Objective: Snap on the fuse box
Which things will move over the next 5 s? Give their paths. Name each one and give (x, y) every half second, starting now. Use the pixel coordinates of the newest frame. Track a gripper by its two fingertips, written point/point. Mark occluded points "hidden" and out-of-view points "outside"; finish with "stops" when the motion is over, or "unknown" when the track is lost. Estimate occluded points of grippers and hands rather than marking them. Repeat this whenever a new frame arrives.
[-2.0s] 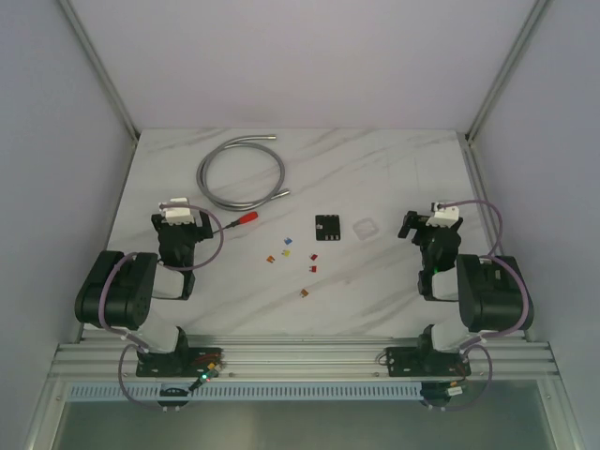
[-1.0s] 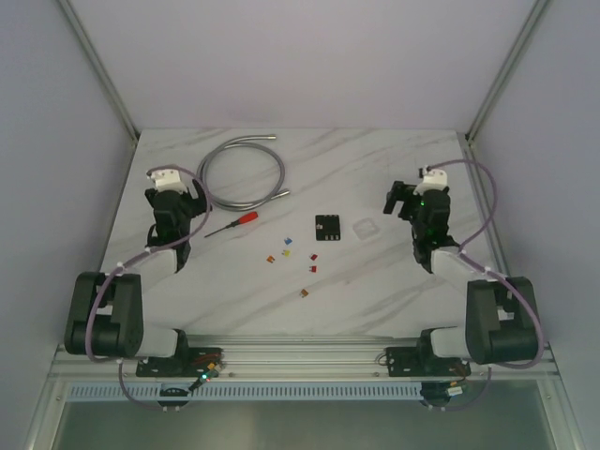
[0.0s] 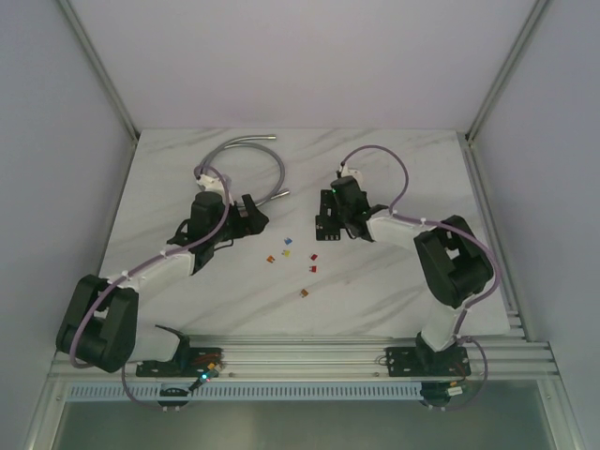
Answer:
black fuse box: (327, 228) (325, 231) (319, 239) stops
robot's left gripper: (242, 222)/(267, 218) (244, 224)/(269, 220) (250, 229)/(274, 225) (249, 237)/(272, 233) (249, 249)/(275, 246) (239, 249)/(265, 242) (238, 249)/(263, 242) (239, 249)/(264, 242) (232, 252)/(257, 242) stops
robot's right gripper: (323, 217)/(347, 218) (323, 225)/(339, 224) (315, 236)/(332, 233) (316, 239)/(339, 234) (305, 274)/(320, 266) (298, 298)/(311, 289) (311, 287)/(324, 279) (305, 284)/(318, 277) (296, 285)/(308, 279) stops

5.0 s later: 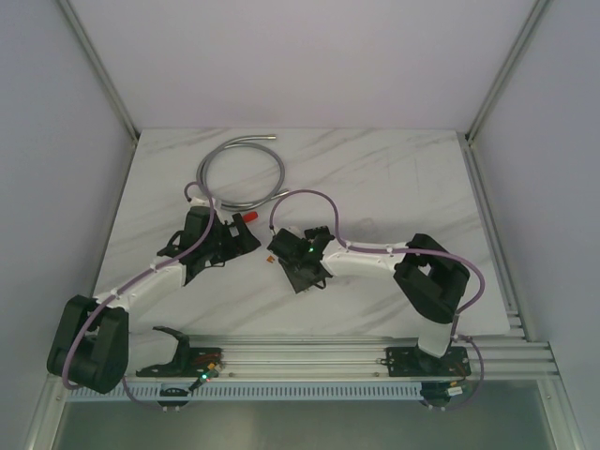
orange blade fuse: (305, 289) (305, 289) hidden hidden hidden hidden hidden hidden (307, 228) (312, 231) (313, 234)
robot's left gripper: (234, 252)/(258, 243) (237, 252)/(261, 243) (254, 244)/(275, 238) (273, 238)/(287, 237) (284, 239)/(294, 239) (291, 234)/(296, 235) (292, 233)/(292, 233) (292, 231)/(292, 231) (306, 230)/(306, 230) (313, 233)/(313, 233) (315, 237)/(315, 237)
robot's right gripper: (299, 288)/(306, 283) (299, 287)/(305, 284) (300, 264)/(306, 263) (295, 239)/(302, 239) (293, 228)/(299, 229) (291, 227)/(297, 229) (289, 227)/(295, 229) (287, 225)/(297, 228) (311, 211)/(320, 206) (313, 232)/(316, 225) (314, 233)/(316, 227)

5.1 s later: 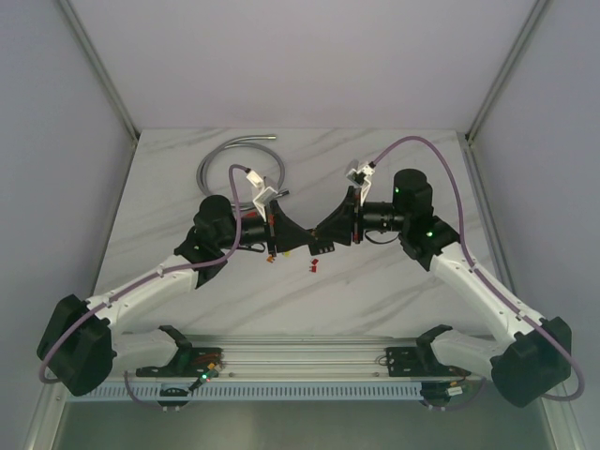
orange blade fuse: (313, 234) (314, 234) (318, 228) (322, 221) hidden hidden hidden hidden hidden hidden hidden
robot's left gripper: (315, 237)/(315, 237) (316, 238)/(316, 238) (310, 230)/(314, 237) (271, 215)/(290, 218) (262, 228)/(285, 225) (261, 232)/(284, 228) stops
robot's right gripper: (315, 233)/(316, 228) (315, 234)/(315, 233) (316, 230)/(316, 230) (327, 217)/(328, 216) (331, 224)/(331, 224) (331, 229)/(331, 229) stops

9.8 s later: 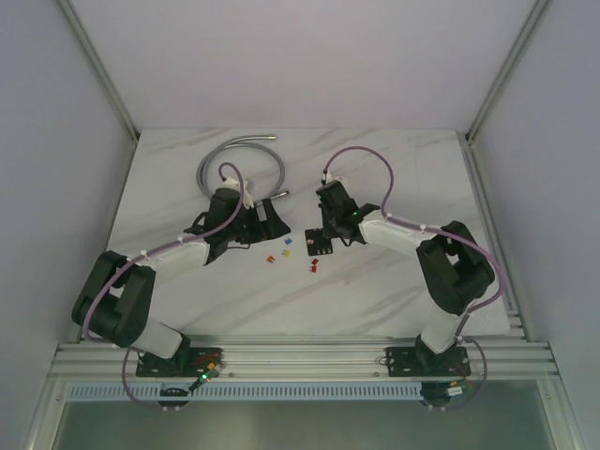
robot's left gripper: (267, 234)/(289, 229) (267, 235)/(290, 230) (268, 235)/(291, 230) (269, 234)/(291, 229) (268, 236)/(288, 232) (262, 243)/(279, 242) (257, 248)/(275, 248) (252, 254)/(270, 256) (252, 260)/(266, 260) stops
robot's right gripper: (328, 230)/(331, 230) (327, 229)/(328, 228) (323, 230)/(325, 229) (325, 219)/(330, 218) (317, 231)/(325, 229) (315, 239)/(331, 234) (314, 242)/(338, 236) stops

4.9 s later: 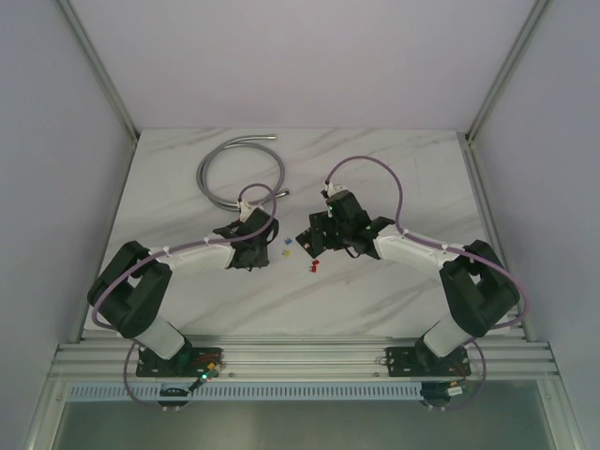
robot's left gripper: (253, 261)/(262, 261) (250, 265)/(258, 265) (252, 264)/(259, 263) (253, 264)/(261, 264) (256, 263)/(262, 264) (264, 260)/(267, 260) (253, 249)/(264, 247) (226, 255)/(248, 247) stops
robot's right gripper: (314, 244)/(340, 237) (314, 245)/(340, 238) (313, 241)/(339, 235) (313, 242)/(339, 235) (313, 242)/(339, 235) (307, 243)/(331, 236) (298, 249)/(321, 241) (273, 262)/(291, 245) (264, 265)/(273, 251) (263, 264)/(269, 253) (260, 262)/(264, 254)

